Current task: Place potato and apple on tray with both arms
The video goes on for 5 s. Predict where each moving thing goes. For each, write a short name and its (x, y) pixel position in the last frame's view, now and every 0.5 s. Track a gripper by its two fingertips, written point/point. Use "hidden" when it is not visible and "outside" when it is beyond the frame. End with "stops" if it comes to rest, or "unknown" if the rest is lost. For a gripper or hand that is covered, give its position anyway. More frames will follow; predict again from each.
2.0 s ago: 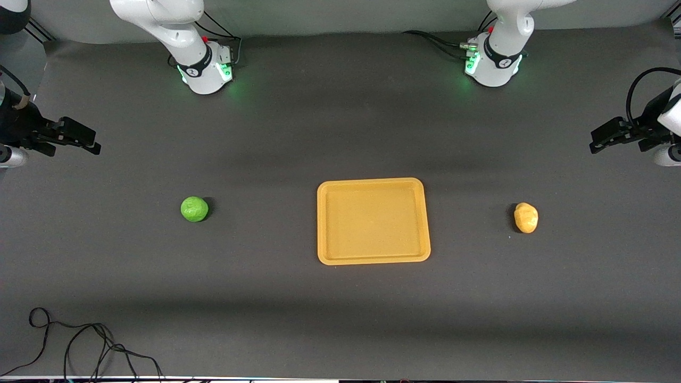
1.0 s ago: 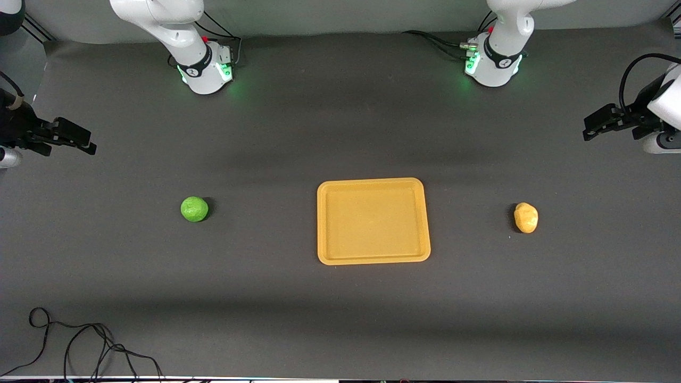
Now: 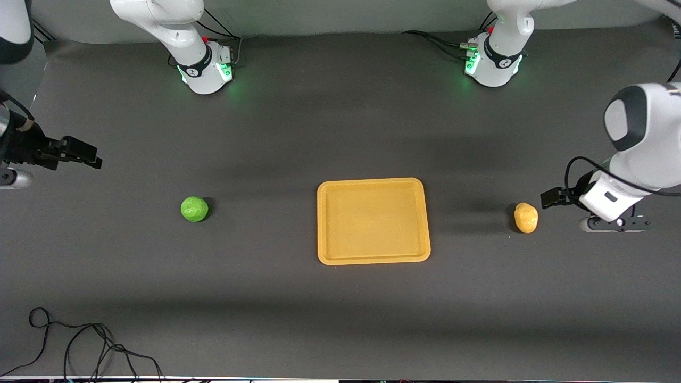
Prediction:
green apple: (194, 209) (194, 209) (194, 209) (194, 209) (193, 209) (193, 209) (190, 211) (188, 212) (189, 210) (218, 214) (252, 224)
yellow potato: (526, 217) (526, 217) (526, 217) (523, 216) (542, 209) (562, 202) (544, 195) (487, 190) (427, 202) (407, 213) (406, 217)
robot's left gripper: (544, 206)/(580, 205) (525, 220)/(554, 218) (510, 223)/(537, 221) (513, 221)/(531, 220) (521, 217)/(541, 216) (554, 205)/(579, 204) (537, 199)/(563, 200) (467, 194)/(492, 191) (421, 208)/(442, 206) (399, 216)/(419, 213) (401, 219)/(420, 216)
robot's right gripper: (60, 167)/(100, 166) (110, 188)/(144, 185) (150, 200)/(179, 198) (168, 203)/(196, 200) (177, 206)/(203, 202) (176, 206)/(202, 202) (179, 206)/(202, 204) (176, 208)/(197, 207) (177, 205)/(202, 205) (205, 207)/(230, 208) (240, 217)/(264, 219)

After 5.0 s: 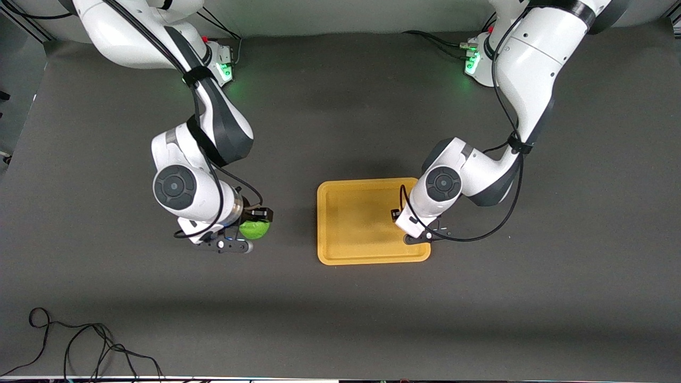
green apple: (253, 224) (276, 231) (293, 232) (315, 228) (341, 224) (360, 221) stops
robot's left gripper: (401, 219)/(420, 216) (400, 223)/(420, 220) (397, 225)/(424, 220) (422, 230)/(455, 222) (485, 231)/(526, 228) (560, 215)/(607, 213) (577, 193)/(620, 191) (584, 168)/(628, 164) (595, 165)/(643, 163) (599, 158)/(646, 157) (597, 159)/(643, 158)
robot's right gripper: (241, 217)/(265, 219) (272, 225)/(296, 228) (275, 225)/(299, 229) (314, 222)/(337, 224) (355, 219)/(376, 221) (346, 214)/(368, 216) (345, 213)/(366, 215) (348, 213)/(369, 214) (348, 213)/(369, 214) (343, 219)/(372, 221) (302, 223)/(335, 228)

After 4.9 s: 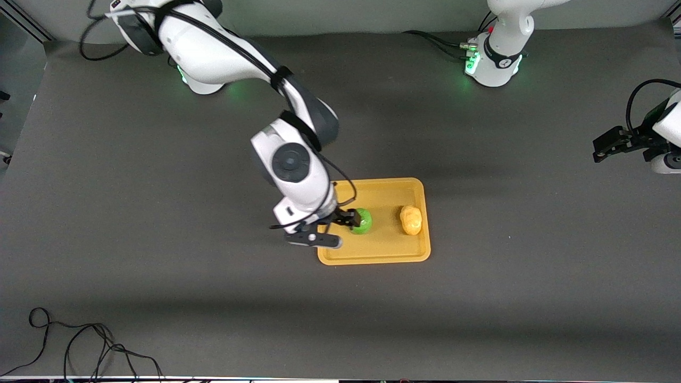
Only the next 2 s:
robot's right gripper: (317, 223)/(349, 227) (242, 220)/(277, 227) (126, 192)/(165, 197) (69, 164)/(111, 164) (60, 153)/(103, 152)

